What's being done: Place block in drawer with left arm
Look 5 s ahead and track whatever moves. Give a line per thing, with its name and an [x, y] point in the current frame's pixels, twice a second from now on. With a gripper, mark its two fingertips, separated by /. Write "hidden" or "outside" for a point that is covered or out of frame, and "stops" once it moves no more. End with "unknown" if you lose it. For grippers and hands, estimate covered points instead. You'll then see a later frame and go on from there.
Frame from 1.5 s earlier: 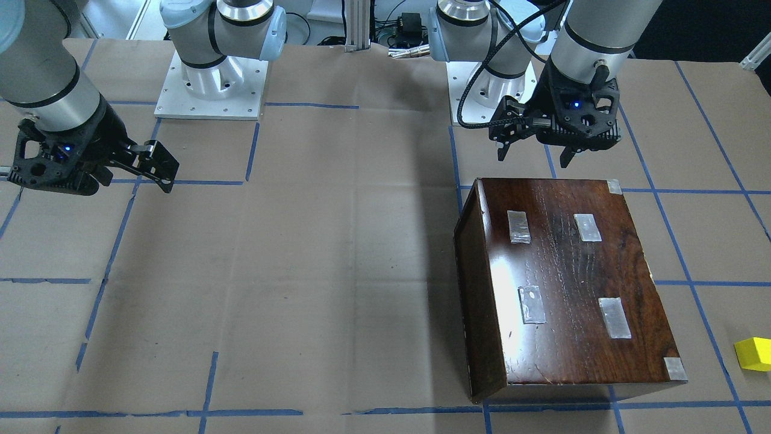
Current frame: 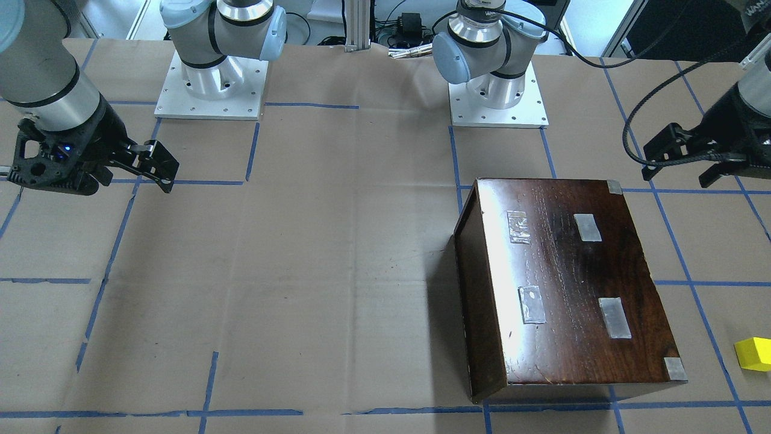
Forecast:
robot's left gripper: [708, 191]/[658, 185] [709, 218]/[670, 213] [702, 250]/[669, 243] [694, 271]/[662, 264] [679, 280]/[648, 271] [673, 283]/[643, 274] [672, 286]/[642, 277] [670, 288]/[640, 279] [670, 286]/[640, 277] [675, 280]/[643, 272] [687, 277]/[653, 270]

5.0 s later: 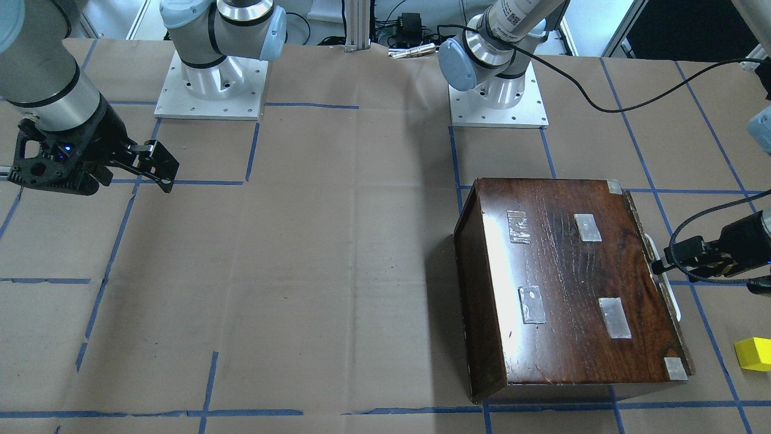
yellow block: [754, 353] [754, 353] [754, 353] [755, 353] [760, 353] [763, 353] [766, 353] stops
light wooden drawer: [592, 287] [604, 287] [615, 287] [625, 287] [635, 287] [640, 287] [645, 287] [649, 287] stops
robot's left gripper: [687, 277]/[653, 270] [699, 276]/[664, 269] [712, 273]/[674, 268] [724, 270]/[686, 265] [740, 269]/[699, 264] [750, 267]/[708, 262] [753, 269]/[712, 265] [759, 269]/[718, 264] [768, 269]/[725, 264] outside/[752, 285] outside/[763, 320]

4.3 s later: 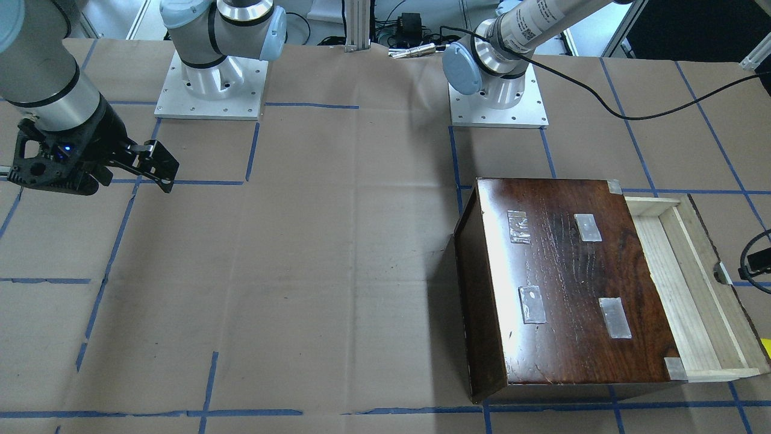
yellow block: [770, 352] [770, 352] [770, 352] hidden hidden hidden hidden hidden [725, 245] [697, 250] [684, 263]
robot's left gripper: outside/[741, 274] outside/[761, 307] outside/[754, 340] outside/[740, 349] outside/[737, 350] outside/[752, 347] outside outside [731, 243]/[705, 237] [690, 253]/[665, 250] [684, 269]/[659, 266]

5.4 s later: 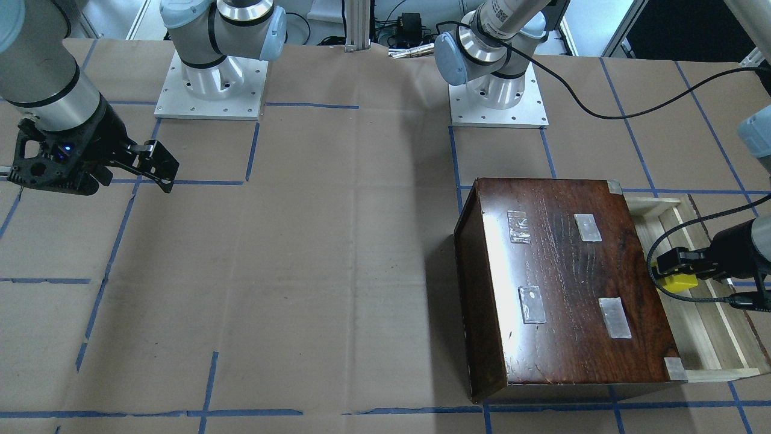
robot's left gripper: [676, 277]/[652, 274] [673, 280]/[649, 277] [684, 280]/[651, 277] [711, 279]/[671, 275] [728, 263]/[675, 260] [647, 223]/[591, 220] [568, 180]/[514, 180] [555, 174]/[501, 172] [542, 173]/[488, 170] [540, 170]/[487, 166] [541, 178]/[487, 175]

